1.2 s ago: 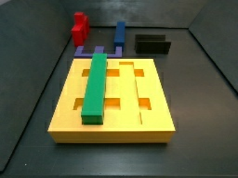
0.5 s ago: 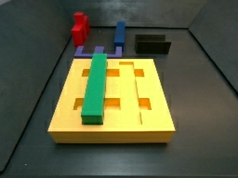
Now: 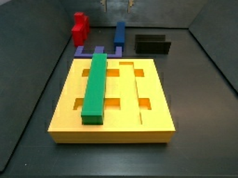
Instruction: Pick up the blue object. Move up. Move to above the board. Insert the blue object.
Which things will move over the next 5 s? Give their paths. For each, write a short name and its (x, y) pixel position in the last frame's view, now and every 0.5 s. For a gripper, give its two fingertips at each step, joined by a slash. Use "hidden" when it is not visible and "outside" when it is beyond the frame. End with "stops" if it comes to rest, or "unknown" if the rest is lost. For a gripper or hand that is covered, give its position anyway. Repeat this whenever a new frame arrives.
blue rectangular bar: (120, 36) (120, 36) (120, 36) (120, 36) (120, 36) (119, 36) (117, 36) (118, 35) (119, 34) (118, 23) hidden
robot gripper: (105, 12)/(129, 13) (105, 21)/(128, 22) (107, 29)/(129, 30) (107, 32)/(129, 34) (107, 33)/(128, 35) (108, 34)/(126, 35) (112, 34)/(123, 35) (113, 33)/(124, 34) (113, 32)/(124, 33) (114, 20)/(125, 22) outside

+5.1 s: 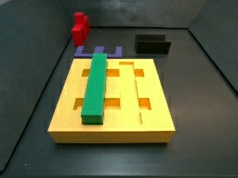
blue rectangular bar: hidden hidden hidden hidden (142, 6) (144, 31) (146, 62) (142, 78) (135, 85) (130, 88) (129, 89)
robot gripper: outside outside outside outside outside outside (133, 68)/(154, 66) (129, 75)/(150, 74) (124, 81)/(144, 80) (119, 84)/(139, 83) (118, 86)/(139, 86)

